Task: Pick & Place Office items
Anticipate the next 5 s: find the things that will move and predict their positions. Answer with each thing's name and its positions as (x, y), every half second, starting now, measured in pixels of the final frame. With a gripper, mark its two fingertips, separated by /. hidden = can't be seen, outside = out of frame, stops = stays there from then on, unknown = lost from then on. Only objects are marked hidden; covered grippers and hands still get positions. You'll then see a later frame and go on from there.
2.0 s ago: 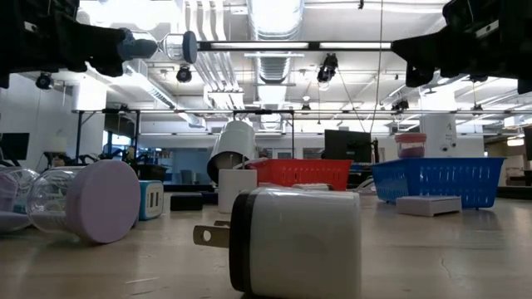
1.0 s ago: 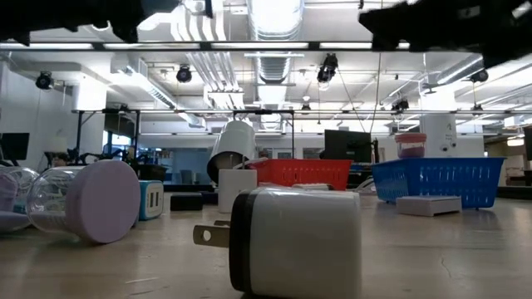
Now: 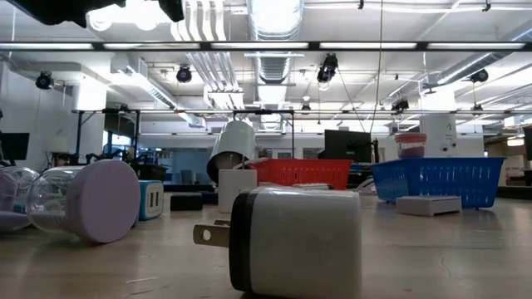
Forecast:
blue hourglass: hidden hidden hidden hidden hidden hidden hidden hidden hidden (428, 6) (421, 28)
robot's left gripper: outside outside outside outside outside outside outside (148, 3)/outside (130, 22)/(130, 22) (133, 37)/(133, 37) (134, 36)/(133, 35)
robot's right gripper: outside outside outside outside outside outside outside outside outside outside/(428, 8) (438, 24)/(424, 37)

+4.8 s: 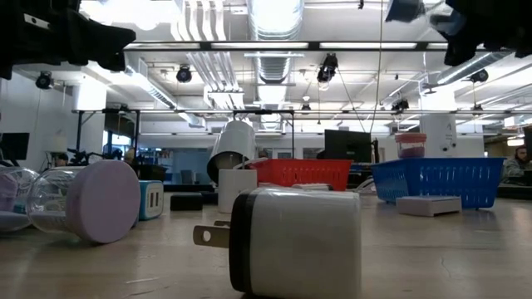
blue hourglass: (426, 15) (414, 47) (400, 44) (405, 39) (397, 47) (397, 87) (412, 122) (415, 147) (415, 162) stops
robot's right gripper: (443, 6)/(428, 20) (429, 36)/(418, 47) (407, 36)/(403, 46) (403, 24)/(401, 33) (390, 27)/(386, 39) (394, 75)/(386, 85) (414, 105)/(404, 113) (419, 135)/(410, 141) (419, 152)/(410, 157) (416, 150)/(407, 157) (409, 146)/(400, 153)

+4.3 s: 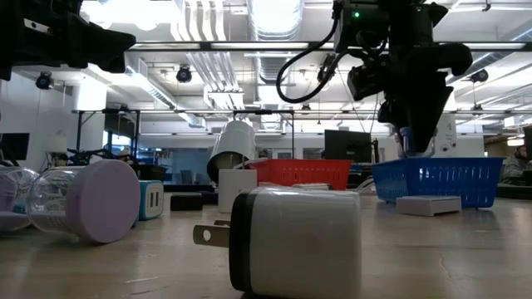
robot's left gripper: (134, 40)/(133, 40) (134, 41)/(133, 40) (134, 41)/(133, 40) (134, 41)/(133, 40) (134, 41)/(133, 40) (134, 41)/(133, 41) (134, 41)/(133, 41) (134, 45)/(134, 45) (146, 55)/(146, 55) (139, 55)/(139, 55) (142, 58)/(142, 58)
robot's right gripper: (419, 152)/(410, 158) (414, 151)/(405, 157) (409, 146)/(401, 153) (419, 164)/(407, 169) (422, 156)/(406, 166) (416, 120)/(400, 136) (384, 75)/(375, 86) (364, 2)/(362, 4) (379, 42)/(378, 42) (397, 49)/(396, 49) (394, 64)/(394, 64)

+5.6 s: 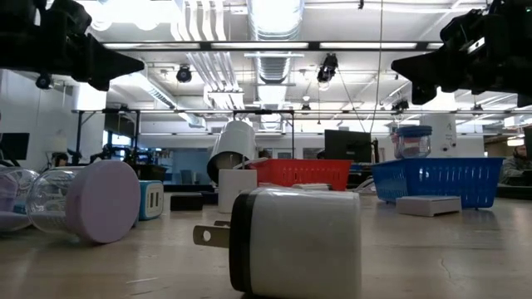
black charger: (186, 203) (186, 203) (186, 203) (186, 203) (186, 203) (186, 203) (186, 203) (186, 203) (186, 203) (191, 202) (204, 201)
robot's left gripper: (143, 67)/(143, 66) (143, 66)/(143, 66) (143, 66)/(143, 66) (143, 66)/(143, 66) (143, 54)/(143, 53) (154, 67)/(154, 67) (177, 110)/(177, 110) (190, 160)/(189, 159) (185, 179)/(179, 173) (186, 192)/(184, 186) (188, 197)/(187, 194)

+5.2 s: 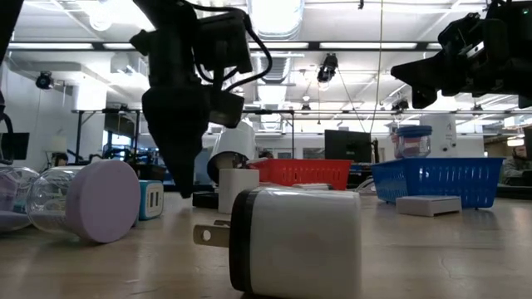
black charger: (209, 200) (209, 200) (209, 200) (209, 200) (212, 199) (210, 197) (228, 154) (230, 113) (209, 93) (189, 73) (182, 75)
robot's left gripper: (188, 196)/(185, 193) (213, 167)/(188, 177) (223, 178)/(197, 188) (224, 189)/(195, 199) (234, 191)/(210, 200) (216, 202)/(207, 205) (223, 157)/(216, 159) (263, 90)/(258, 88) (239, 62)/(235, 58) (190, 70)/(185, 64) (184, 67)/(179, 61)

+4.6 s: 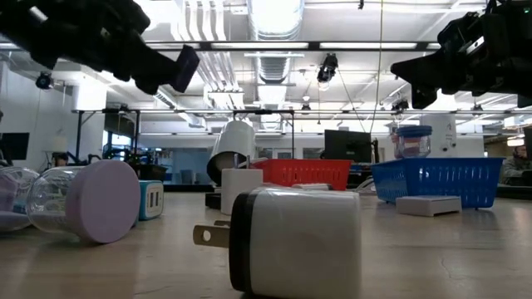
black charger: (185, 69) (182, 77) (179, 84) (176, 92) (248, 105) (292, 153) hidden hidden hidden hidden hidden
robot's left gripper: (186, 75)/(181, 70) (184, 66)/(179, 60) (182, 74)/(176, 68) (179, 100)/(174, 96) (249, 111)/(248, 109) (286, 160)/(286, 159) (285, 181)/(286, 182) (267, 105)/(263, 96) outside (137, 5)/(137, 5) (134, 44)/(134, 44)

